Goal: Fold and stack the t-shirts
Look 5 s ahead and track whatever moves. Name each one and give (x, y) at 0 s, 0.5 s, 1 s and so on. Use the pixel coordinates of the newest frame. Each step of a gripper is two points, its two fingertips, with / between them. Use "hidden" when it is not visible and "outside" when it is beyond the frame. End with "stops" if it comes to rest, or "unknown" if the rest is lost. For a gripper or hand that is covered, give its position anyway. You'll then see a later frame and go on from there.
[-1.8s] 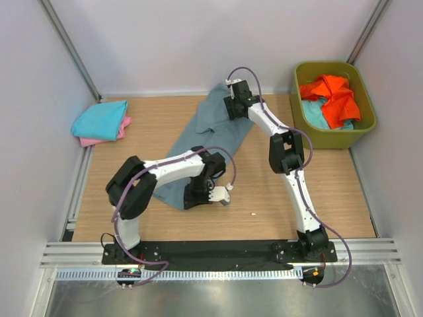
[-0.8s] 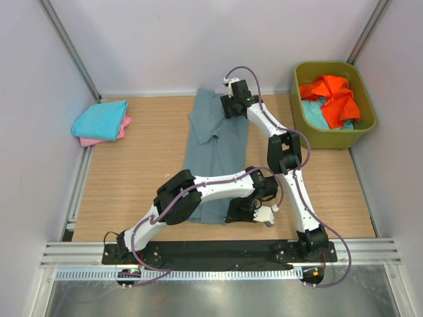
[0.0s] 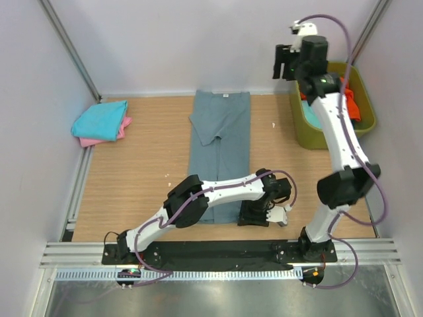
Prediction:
grey-blue t-shirt: (221, 158) (221, 158) (221, 158) (221, 158) (221, 158) (221, 158) (221, 158) (221, 150) (221, 137) (221, 130) (221, 128)
robot's left gripper: (241, 218)/(240, 226) (238, 187)/(238, 214) (186, 184)/(203, 184) (179, 215)/(193, 205) (183, 215)/(194, 206) (184, 215)/(192, 208) (191, 215)/(194, 212) (195, 204)/(195, 204) (199, 154)/(199, 154) (195, 124)/(199, 122) (193, 132)/(200, 128)
robot's right gripper: (273, 69)/(293, 67) (281, 132)/(297, 135) (261, 197)/(271, 206) (253, 204)/(262, 213) (247, 211)/(256, 218) (246, 213)/(251, 217) (246, 214)/(250, 217) (250, 209)/(250, 209) (250, 157)/(250, 157) (242, 125)/(244, 126) (242, 123)/(250, 127)

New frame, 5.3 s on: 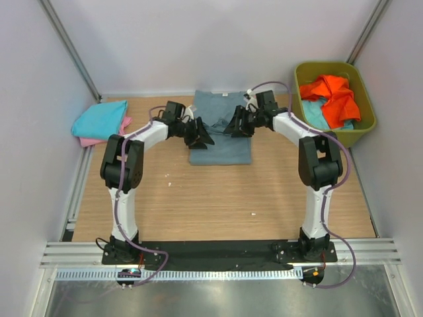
grey-blue t-shirt: (221, 128) (221, 128) (221, 128) (221, 128) (221, 128) (221, 128) (221, 128) (224, 130) (226, 134) (227, 125) (227, 122)
robot's left gripper: (207, 147)/(214, 143) (210, 154)/(217, 150) (209, 149)/(218, 144) (185, 145)/(195, 137) (185, 167)/(196, 156) (189, 167)/(199, 156) (197, 163)/(197, 163) (195, 155)/(196, 154) (196, 155)/(196, 155) (197, 96)/(209, 93) (187, 113)/(202, 110)
robot's right gripper: (225, 133)/(232, 136) (220, 134)/(227, 137) (220, 98)/(228, 100) (250, 136)/(257, 142) (246, 157)/(253, 164) (244, 157)/(251, 164) (247, 161)/(247, 161) (251, 154)/(251, 154) (253, 161)/(253, 161) (250, 102)/(255, 105) (248, 113)/(257, 119)

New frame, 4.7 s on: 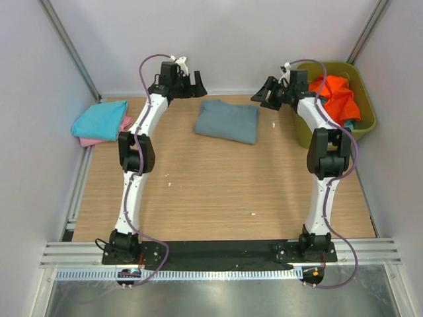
grey-blue t-shirt: (227, 122) (227, 122) (227, 122) (227, 122) (227, 122) (211, 124) (172, 127) (151, 123) (137, 117) (122, 110) (105, 105)
robot's left gripper: (191, 94)/(207, 92) (185, 121)/(199, 117) (193, 122)/(203, 115) (200, 122)/(208, 115) (208, 123)/(209, 122) (200, 122)/(200, 122) (147, 121)/(148, 121) (135, 118)/(136, 118) (120, 103)/(121, 103) (103, 89)/(103, 89) (86, 86)/(86, 86)
robot's right gripper: (251, 100)/(260, 105) (245, 113)/(253, 119) (233, 125)/(242, 130) (233, 125)/(241, 130) (232, 125)/(241, 130) (238, 120)/(248, 123) (258, 114)/(269, 117) (261, 120)/(273, 124) (274, 127)/(285, 131) (278, 128)/(290, 134) (278, 129)/(289, 136)

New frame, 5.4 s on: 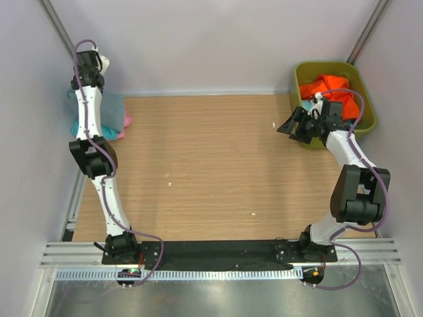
grey-blue t-shirt: (97, 110) (95, 114) (94, 114) (94, 114) (94, 114) (96, 115) (101, 116) stops
olive green bin holding shirts: (332, 105) (332, 105) (332, 105) (332, 105) (332, 105) (332, 105) (332, 105) (332, 105) (326, 102) (323, 106) (323, 106)
robot's left gripper: (78, 90)/(80, 91) (95, 87)/(115, 98) (106, 97)/(125, 105) (113, 107)/(129, 114) (116, 115)/(130, 122) (124, 124)/(125, 124) (133, 123)/(133, 123) (132, 114)/(148, 123) (148, 78)/(170, 82) (167, 88)/(189, 92) (168, 98)/(189, 102)
robot's right gripper: (279, 130)/(290, 136) (287, 133)/(298, 140) (299, 137)/(310, 146) (299, 135)/(308, 145) (296, 136)/(303, 147) (297, 134)/(304, 145) (297, 134)/(304, 145) (296, 135)/(304, 146) (307, 112)/(321, 121) (284, 109)/(303, 110) (282, 105)/(298, 108)

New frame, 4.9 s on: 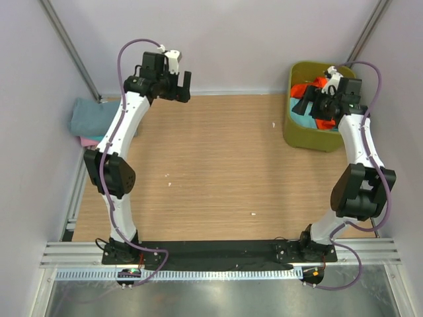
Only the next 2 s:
olive green bin holding shirts: (323, 106) (323, 106) (325, 106) (332, 106) (332, 106)
robot's left gripper: (169, 93)/(190, 97) (168, 104)/(189, 108) (166, 102)/(188, 107) (169, 102)/(191, 108) (162, 94)/(185, 95)
robot's right gripper: (292, 109)/(309, 113) (266, 102)/(280, 105) (272, 100)/(288, 102) (269, 96)/(285, 99) (267, 79)/(286, 84)

